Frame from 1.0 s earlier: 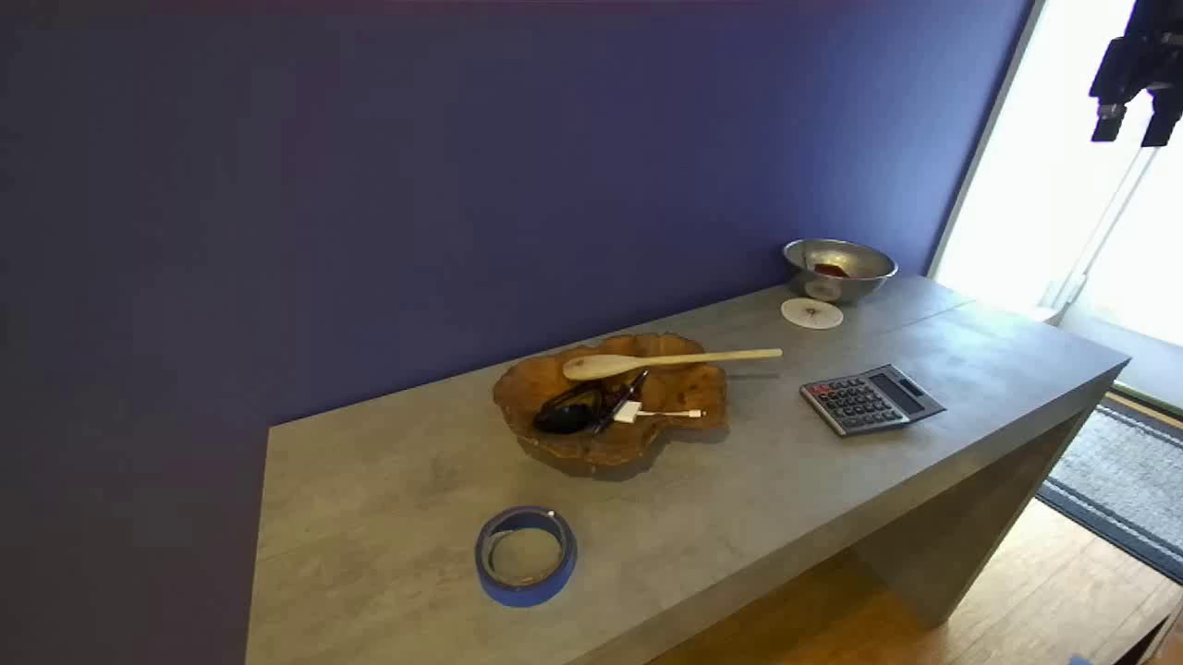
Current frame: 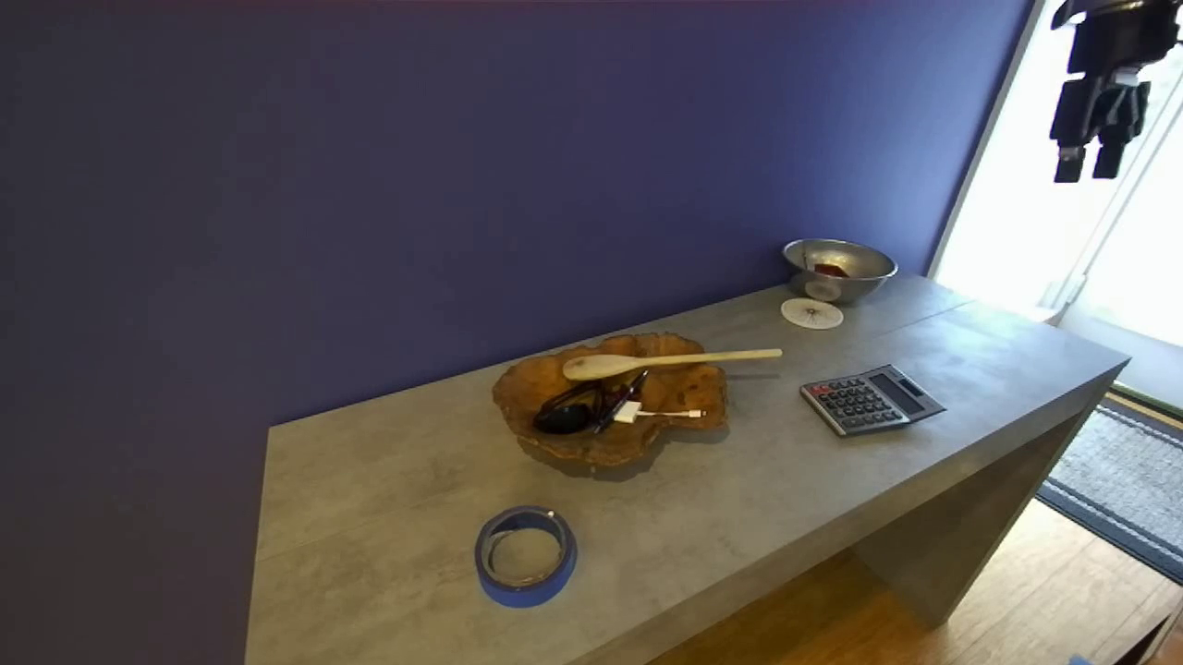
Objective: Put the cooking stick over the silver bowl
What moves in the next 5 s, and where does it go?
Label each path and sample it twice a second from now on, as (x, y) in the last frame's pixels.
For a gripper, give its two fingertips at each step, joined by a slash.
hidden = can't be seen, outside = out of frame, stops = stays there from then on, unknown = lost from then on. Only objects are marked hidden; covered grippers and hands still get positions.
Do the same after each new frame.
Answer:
wooden cooking spoon: (662, 360) (662, 360) (662, 360) (662, 360) (662, 360) (662, 360) (701, 331) (743, 300) (787, 270) (835, 248) (883, 226)
gripper: (1105, 177)/(1068, 182) (948, 245)/(931, 276) (865, 238)/(853, 286) (814, 285)/(809, 327) (778, 339)/(786, 376) (751, 339)/(760, 368) (749, 360)/(752, 368) (782, 327)/(785, 332) (876, 297)/(877, 302) (941, 280)/(943, 285) (1006, 213)/(1007, 218)

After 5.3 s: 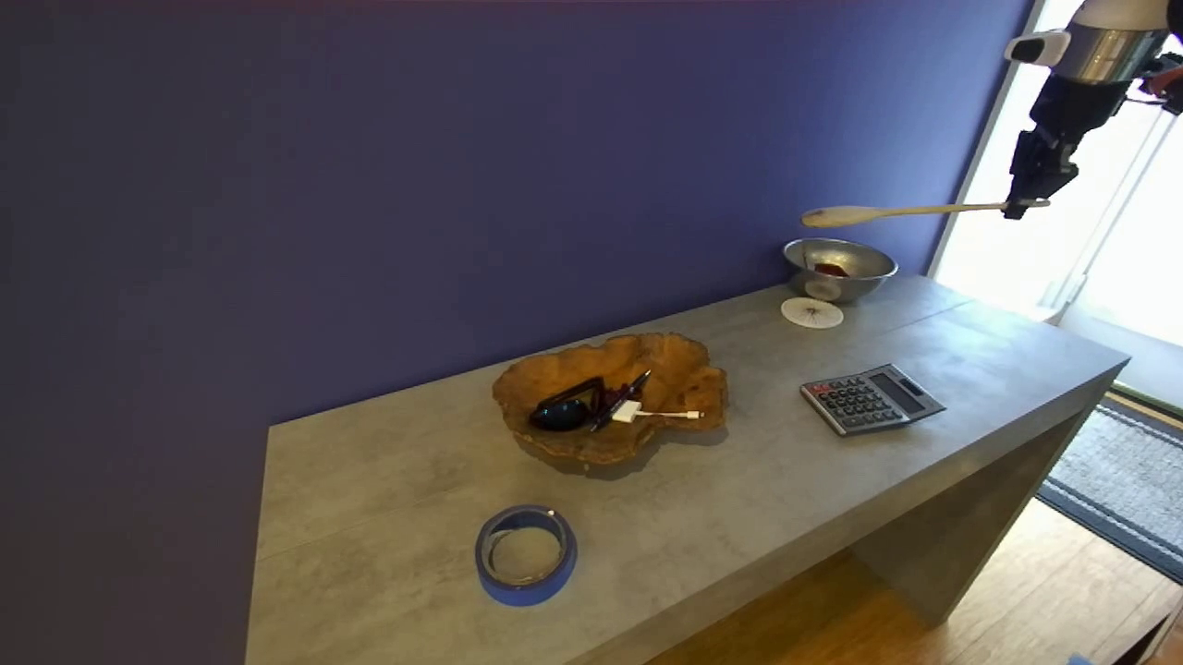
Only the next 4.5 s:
wooden cooking spoon: (915, 211) (901, 187) (874, 184) (857, 182) (847, 175) (850, 186) (844, 208) (833, 229) (824, 242) (815, 253)
gripper: (1007, 212)/(1010, 217) (989, 179)/(995, 183) (957, 185)/(963, 188) (930, 182)/(937, 184) (916, 172)/(923, 174) (915, 188)/(922, 190) (905, 214)/(911, 216) (894, 232)/(899, 235) (885, 243)/(890, 245) (879, 236)/(885, 240)

